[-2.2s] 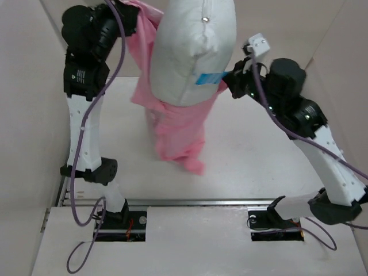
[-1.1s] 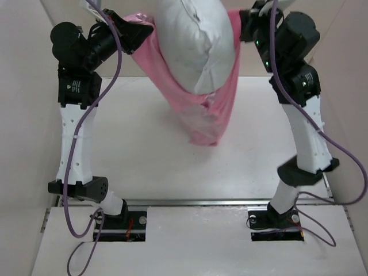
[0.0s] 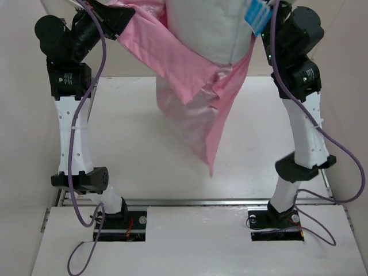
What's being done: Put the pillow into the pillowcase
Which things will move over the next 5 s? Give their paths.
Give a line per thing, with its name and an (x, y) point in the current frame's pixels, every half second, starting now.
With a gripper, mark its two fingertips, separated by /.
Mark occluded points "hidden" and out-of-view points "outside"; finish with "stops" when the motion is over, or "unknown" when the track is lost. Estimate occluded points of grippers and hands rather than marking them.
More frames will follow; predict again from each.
white pillow: (206, 51) (221, 53) (206, 85) (214, 126) (214, 125) (215, 117) (217, 116) (219, 117) (219, 116) (221, 111) (222, 111)
pink pillowcase: (193, 81) (208, 75) (210, 106) (233, 125) (232, 124) (227, 114) (227, 112) (227, 112) (227, 112) (230, 110) (230, 109)
robot's left gripper: (131, 7)/(131, 7) (156, 18)/(156, 18) (154, 84)/(154, 84) (136, 144)/(153, 135) (152, 132)/(171, 130) (184, 137)/(202, 147) (201, 126)/(219, 141) (214, 130)/(229, 147) (217, 139)/(221, 143) (222, 129)/(223, 130) (221, 124)/(222, 124)
robot's right gripper: (253, 1)/(253, 1) outside (219, 41)/(221, 40) (198, 119)/(214, 112) (236, 123)/(255, 128) (226, 100)/(242, 103) (237, 124)/(253, 128) (244, 138)/(258, 145) (236, 144)/(247, 148) (240, 144)/(240, 144) (222, 149)/(223, 149)

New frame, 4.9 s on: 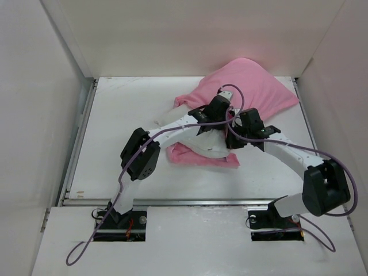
white pillow: (222, 110) (222, 112) (221, 113) (229, 115) (238, 116) (244, 115) (244, 115) (234, 111) (225, 106) (218, 108) (208, 114)
pink pillowcase: (230, 108) (230, 111) (230, 112) (236, 114) (243, 119) (248, 124) (247, 122) (233, 118) (221, 116) (217, 115) (212, 115)
robot's left gripper: (223, 124)/(223, 124) (195, 124)/(215, 131) (144, 131)/(166, 126) (133, 131)/(153, 122) (169, 136)/(187, 136) (188, 132)/(206, 135) (195, 131)/(195, 132) (165, 121)/(166, 121) (146, 133)/(146, 133) (142, 131)/(143, 131) (110, 127)/(126, 115)
robot's right gripper: (223, 147)/(223, 147) (222, 134)/(237, 129) (180, 135)/(195, 125) (196, 135)/(196, 135) (236, 116)/(236, 116) (231, 114)/(231, 114) (235, 114)/(235, 114) (217, 116)/(217, 116) (215, 117)/(215, 117) (200, 115)/(202, 115) (186, 114)/(200, 103)

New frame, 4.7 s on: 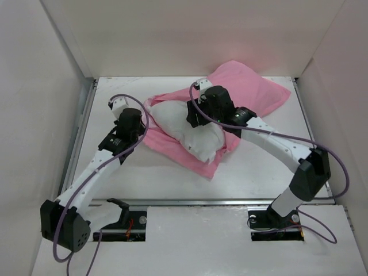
white pillow: (214, 112) (204, 116) (206, 116) (206, 116) (206, 115) (207, 117) (208, 119) (207, 120) (208, 120) (211, 118) (199, 120)
pink pillowcase: (217, 115) (208, 115) (209, 115) (209, 115) (210, 115) (214, 118) (217, 120) (216, 120) (216, 120) (220, 118) (204, 121)
robot's left gripper: (136, 124)/(137, 123) (108, 125)/(126, 111) (164, 128)/(182, 128) (171, 129)/(178, 129) (175, 128)/(179, 128) (182, 123)/(188, 122) (167, 121)/(185, 121) (183, 133)/(192, 136) (196, 133)/(204, 137) (210, 135)/(211, 135) (186, 146)/(187, 146)
robot's right gripper: (188, 118)/(199, 113) (179, 122)/(193, 108) (188, 120)/(196, 115) (186, 125)/(196, 118) (191, 119)/(191, 119) (178, 123)/(178, 123) (200, 115)/(213, 106) (232, 124)/(250, 127) (239, 118)/(256, 123) (235, 121)/(252, 125) (234, 119)/(249, 125)

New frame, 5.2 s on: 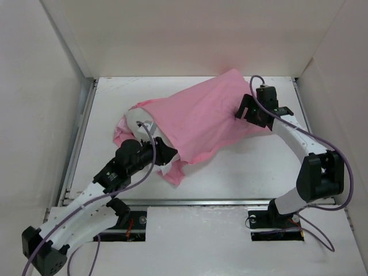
white pillow: (193, 121) (191, 122) (191, 122) (191, 122) (196, 111) (205, 92) (211, 89) (211, 91) (211, 92) (209, 100) (207, 106)
pink pillowcase: (197, 122) (200, 121) (200, 121) (200, 121) (202, 115) (206, 104) (219, 102) (219, 105) (220, 104) (215, 108) (212, 109)
robot's left gripper: (172, 148)/(176, 150) (138, 150)/(156, 139) (121, 145)/(137, 129) (102, 148)/(115, 129) (97, 151)/(109, 131) (125, 132)/(143, 119) (158, 113)/(174, 107) (171, 110)/(186, 105) (177, 110)/(189, 105) (151, 112)/(152, 112) (138, 114)/(139, 113)
robot's right gripper: (237, 115)/(253, 121) (216, 111)/(235, 106) (145, 130)/(156, 111) (139, 141)/(148, 123) (152, 133)/(156, 126) (172, 87)/(172, 87) (185, 73)/(185, 73) (187, 69)/(187, 69) (187, 71)/(187, 71) (188, 85)/(188, 85) (178, 108)/(178, 108)

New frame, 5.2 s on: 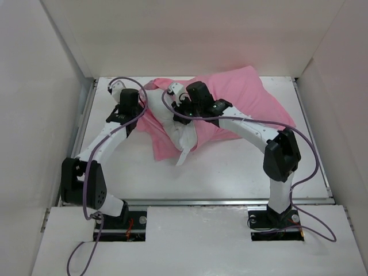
white pillow: (206, 108) (200, 103) (200, 100) (196, 104) (194, 105) (194, 105) (197, 104) (210, 98) (212, 98) (213, 98) (211, 101)
pink pillowcase: (212, 109) (201, 105) (196, 103) (194, 106) (190, 107) (190, 107) (191, 107) (201, 105) (204, 105) (205, 105) (201, 108)
robot's left gripper: (137, 108)/(137, 108) (124, 99)/(124, 98) (122, 104)/(122, 103) (126, 111)/(127, 110) (116, 121)/(132, 107) (112, 143)/(126, 127) (111, 151)/(125, 134) (121, 144)/(134, 130) (147, 137)/(158, 128) (156, 119)/(158, 116) (149, 121)/(150, 120)
robot's right gripper: (176, 119)/(176, 119) (168, 115)/(168, 115) (163, 114)/(163, 114) (161, 108)/(170, 98) (161, 151)/(164, 131) (150, 148)/(151, 127) (144, 132)/(144, 132) (164, 102)/(164, 102) (161, 101)/(161, 101) (162, 103)/(162, 103) (162, 110)/(162, 110)

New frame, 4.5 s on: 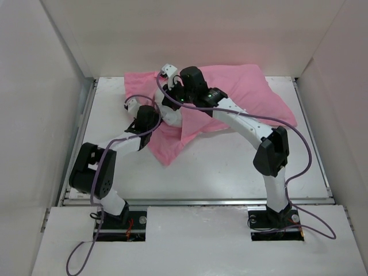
white pillow: (213, 98) (211, 102) (208, 103) (207, 103) (207, 103) (207, 103) (209, 103) (209, 103) (209, 103) (212, 105) (216, 110)
pink pillowcase: (205, 105) (201, 108) (197, 110) (195, 110) (195, 110) (196, 110) (200, 112) (201, 112) (201, 113) (202, 113) (205, 117)
robot's left gripper: (156, 119)/(158, 116) (149, 121)/(150, 120) (140, 124)/(141, 123) (139, 120)/(157, 111) (135, 120)/(152, 112) (141, 116)/(142, 116) (162, 101)/(179, 97) (132, 100)/(153, 93) (147, 111)/(163, 106) (161, 109)/(162, 109) (166, 110)/(167, 110)
robot's right gripper: (162, 103)/(162, 103) (162, 110)/(162, 110) (161, 122)/(161, 122) (159, 122)/(169, 110) (176, 107)/(191, 97) (178, 120)/(192, 110) (177, 121)/(192, 114) (173, 122)/(186, 113) (172, 126)/(179, 122) (177, 117)/(177, 117) (177, 111)/(177, 111)

